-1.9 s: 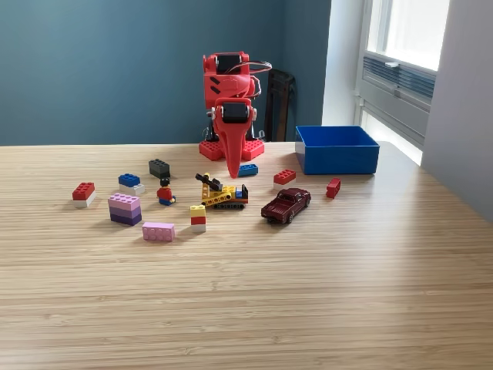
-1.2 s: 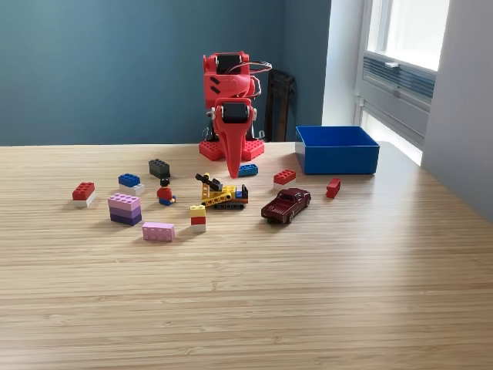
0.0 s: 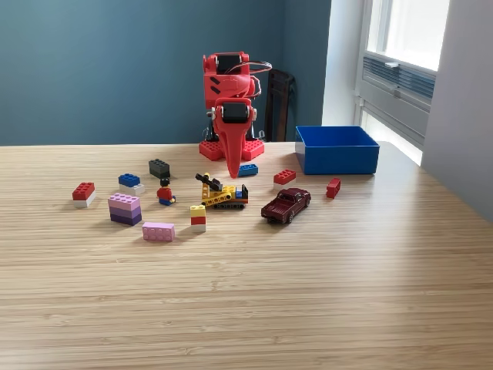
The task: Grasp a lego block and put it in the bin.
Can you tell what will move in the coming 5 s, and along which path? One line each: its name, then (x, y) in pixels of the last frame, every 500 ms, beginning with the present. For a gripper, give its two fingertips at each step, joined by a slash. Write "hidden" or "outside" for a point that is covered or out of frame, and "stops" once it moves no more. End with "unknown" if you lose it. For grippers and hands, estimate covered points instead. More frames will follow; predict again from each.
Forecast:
gripper: (234, 177)/(234, 177) (234, 177)/(234, 177) (234, 177)/(234, 177) (220, 132)/(220, 132) (164, 148)/(150, 147) (154, 166)/(131, 169) (141, 175)/(116, 179) (153, 190)/(141, 194) (153, 190)/(149, 192) (163, 194)/(149, 201) (162, 191)/(147, 202)

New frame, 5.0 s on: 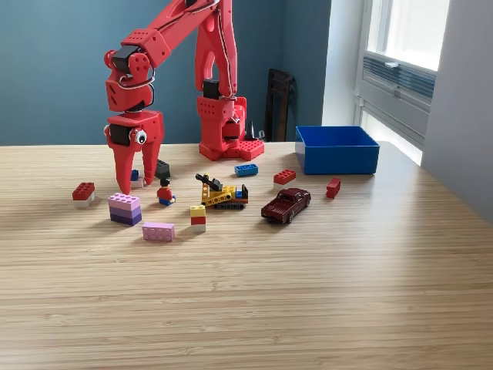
blue and white lego stack: (132, 180) (128, 179) (128, 179) (128, 179) (130, 177) (176, 150) (240, 128) (323, 106) (343, 123) hidden hidden
gripper: (162, 191)/(147, 202) (161, 187)/(151, 199) (156, 184)/(148, 196) (135, 182)/(127, 191) (132, 182)/(128, 185) (164, 159)/(160, 162) (236, 132)/(236, 135) (331, 111)/(336, 112) (338, 129)/(343, 131) (337, 141)/(358, 153) (360, 127)/(361, 127)

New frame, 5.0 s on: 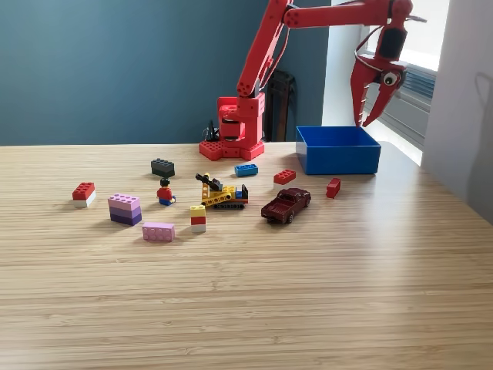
gripper: (360, 127)/(361, 127) (329, 105)/(329, 105) (258, 124)/(258, 124) (252, 134)/(252, 134) (242, 144)/(242, 144) (219, 159)/(219, 159) (189, 155)/(189, 155) (178, 143)/(178, 143) (178, 178)/(172, 181) (166, 208)/(155, 216) (166, 227)/(157, 237)

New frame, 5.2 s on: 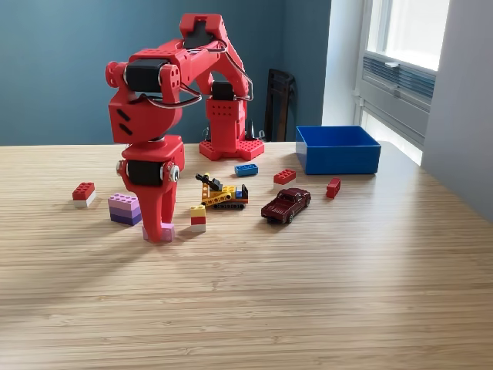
pink lego brick: (159, 232) (163, 228) (183, 202) (264, 148) (337, 128) (344, 122) hidden hidden hidden hidden hidden
gripper: (166, 230)/(159, 238) (168, 235)/(165, 238) (174, 207)/(172, 208) (270, 152)/(270, 154) (342, 129)/(345, 131) (340, 123)/(343, 124) (340, 124)/(355, 130) (333, 129)/(333, 129) (275, 139)/(275, 139) (273, 139)/(273, 139) (262, 153)/(262, 153)

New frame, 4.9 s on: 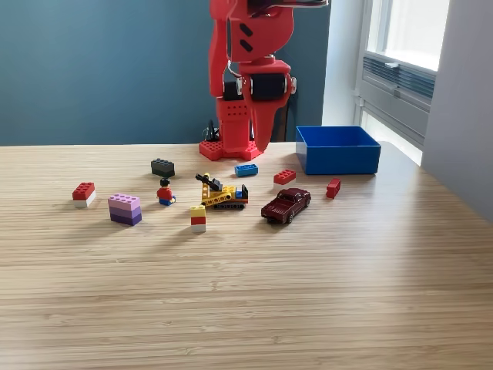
red and white lego stack: (284, 180) (284, 180) (284, 180) (284, 180) (284, 180) (284, 180) (284, 180) (284, 180) (286, 169) (303, 148) (336, 121)
gripper: (262, 152)/(262, 152) (263, 157)/(263, 157) (270, 159)/(270, 159) (281, 159)/(281, 159) (287, 149)/(287, 149) (278, 161)/(288, 165) (273, 167)/(290, 174) (275, 182)/(294, 188) (276, 184)/(281, 186) (303, 150)/(308, 152) (334, 127)/(341, 128)

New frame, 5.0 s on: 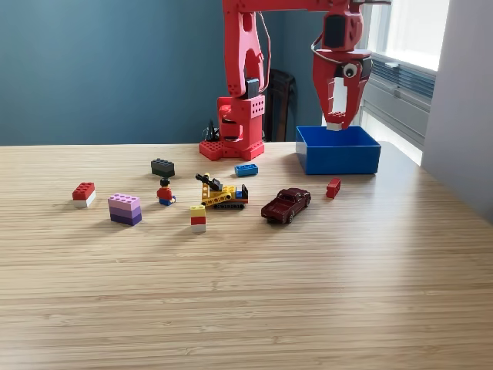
gripper: (332, 128)/(339, 129) (336, 121)/(342, 121) (335, 122)/(350, 124) (340, 122)/(341, 122) (310, 134)/(310, 134) (291, 138)/(291, 138) (285, 139)/(285, 139) (271, 146)/(271, 146) (266, 161)/(278, 166) (269, 172)/(300, 181) (268, 194)/(299, 209)

